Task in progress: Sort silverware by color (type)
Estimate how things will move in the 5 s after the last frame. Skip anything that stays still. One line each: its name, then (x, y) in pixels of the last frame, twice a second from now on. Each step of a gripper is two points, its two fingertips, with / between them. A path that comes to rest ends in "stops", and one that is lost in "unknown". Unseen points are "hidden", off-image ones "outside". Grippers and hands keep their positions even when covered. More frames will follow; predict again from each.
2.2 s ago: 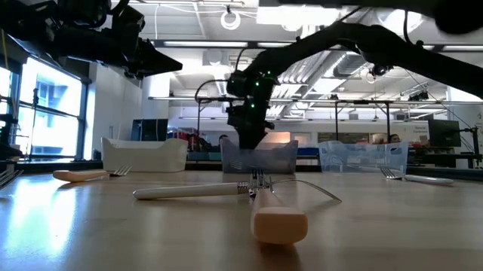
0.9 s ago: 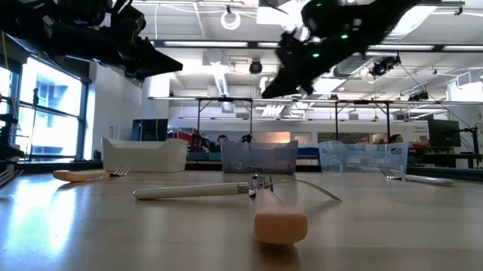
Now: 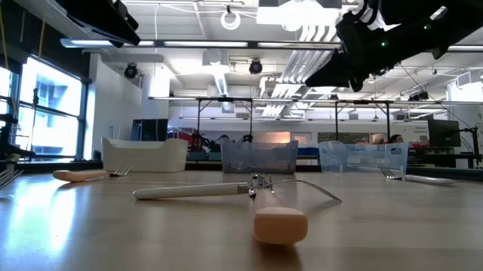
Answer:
silver metal fork: hidden hidden hidden hidden (11, 206) hidden (138, 71) (157, 104) (149, 114) hidden hidden
robot's left gripper: (137, 42)/(136, 41) (61, 66)/(35, 56) outside outside outside outside (118, 87)/(112, 86) (135, 109)/(131, 108) (144, 117)/(139, 119) (140, 133)/(135, 134) (138, 151)/(133, 152)

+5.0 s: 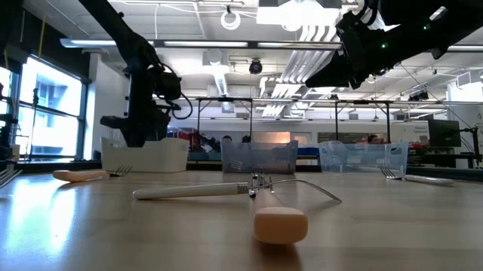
white-handled fork: (228, 189) (228, 189) (228, 189) (228, 189) (228, 189) (228, 189) (228, 189) (228, 189) (228, 189) (226, 187) (249, 114)
robot's left gripper: (138, 151)/(133, 152) (144, 138)/(138, 141) (160, 107)/(160, 108) (188, 120)/(188, 120) (175, 135)/(175, 135) (175, 131)/(175, 131) (197, 96)/(197, 96) (196, 98)/(196, 98) (196, 100)/(196, 100) stops
robot's right gripper: (307, 84)/(307, 84) (307, 84)/(307, 84) (306, 83)/(306, 83) (332, 118)/(332, 118) (363, 140)/(369, 142) (338, 110)/(340, 117) (334, 102)/(325, 116) (306, 175)/(299, 172) (309, 195)/(302, 192) (308, 203)/(304, 200) (313, 117)/(309, 120)

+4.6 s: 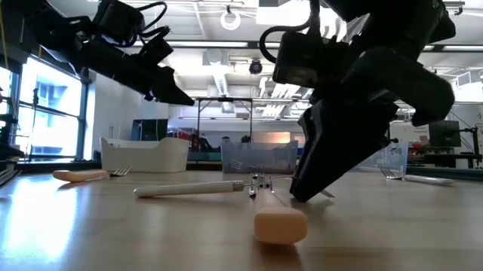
white-handled fork: (226, 187) (255, 96) (350, 99) (357, 134) (355, 155) (356, 162) stops
robot's left gripper: (194, 103)/(194, 103) (195, 102)/(195, 102) (195, 102)/(195, 102) (195, 101)/(195, 101) (195, 101)/(195, 101) (195, 101)/(195, 101) (196, 97)/(196, 97) (199, 92)/(199, 92) (199, 91)/(199, 91) (198, 93)/(198, 93) (197, 96)/(197, 96)
robot's right gripper: (310, 198)/(306, 196) (321, 98)/(317, 102) (367, 100)/(369, 99) (378, 132)/(379, 130) (373, 153)/(374, 151) (371, 147)/(374, 142) (363, 109)/(363, 109) (369, 92)/(369, 92) (452, 101)/(452, 101) outside outside

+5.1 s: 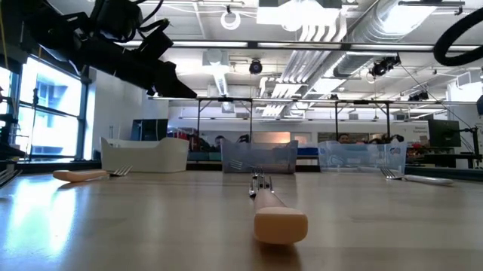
orange-handled fork: hidden hidden (414, 120) (296, 112) (261, 119) (254, 130) (249, 139) (251, 143) (251, 161) stops
robot's left gripper: (197, 96)/(197, 96) (197, 96)/(197, 96) (197, 96)/(197, 96) (199, 89)/(199, 89) (200, 82)/(200, 82) (200, 77)/(200, 77) (200, 77)/(200, 77) (200, 76)/(200, 76) (200, 76)/(200, 76) (201, 75)/(201, 75) (195, 103)/(195, 103)
robot's right gripper: outside outside outside (296, 117)/(296, 117) (268, 122)/(268, 122) (265, 144)/(265, 144) (261, 146)/(261, 146) (263, 150)/(263, 149) (264, 153)/(261, 149) (266, 115)/(266, 115) (269, 116)/(269, 116)

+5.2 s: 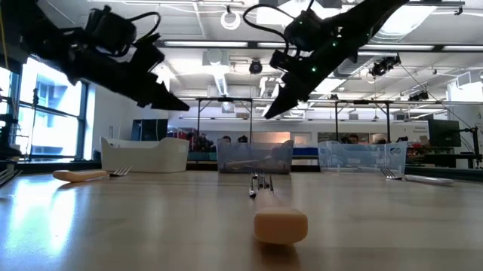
orange-handled fork: (91, 175) (91, 175) (91, 175) (91, 175) (91, 175) (91, 175) (91, 175) (91, 175) (88, 174) (91, 169) (164, 144)
robot's left gripper: (189, 109)/(189, 109) (175, 115)/(175, 115) (169, 139)/(169, 139) (179, 130)/(179, 130) (192, 110)/(192, 110) (185, 116)/(185, 116) (131, 126)/(132, 126) (101, 154)/(114, 153) (103, 177)/(113, 179) (113, 177)/(113, 177) (195, 115)/(195, 115)
robot's right gripper: (266, 118)/(266, 118) (263, 111)/(263, 111) (264, 109)/(264, 109) (268, 128)/(268, 128) (252, 100)/(252, 100) (259, 105)/(259, 105) (271, 94)/(271, 94) (283, 92)/(283, 92) (285, 96)/(285, 96) (287, 100)/(287, 100) (291, 98)/(291, 98)

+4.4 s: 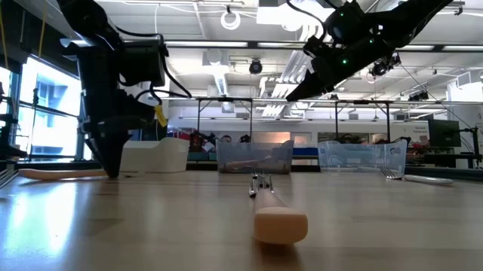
orange-handled fork: (77, 174) (149, 149) (222, 123) (246, 138) (247, 144) (243, 163) stops
robot's left gripper: (107, 179)/(108, 180) (181, 126)/(182, 126) (244, 109)/(244, 109) (262, 135)/(262, 135) (257, 141)/(257, 141) (256, 140)/(259, 140) (256, 117)/(257, 117) (226, 104)/(226, 104) (187, 94)/(187, 94) (174, 107)/(174, 107) (174, 108)/(174, 107)
robot's right gripper: (287, 100)/(287, 100) (290, 101)/(290, 101) (301, 90)/(301, 90) (316, 75)/(316, 75) (317, 74)/(317, 74) (317, 75)/(317, 75) (319, 77)/(319, 77) (328, 93)/(328, 93) (368, 127)/(370, 128) (405, 161)/(414, 161) (401, 182)/(411, 180)

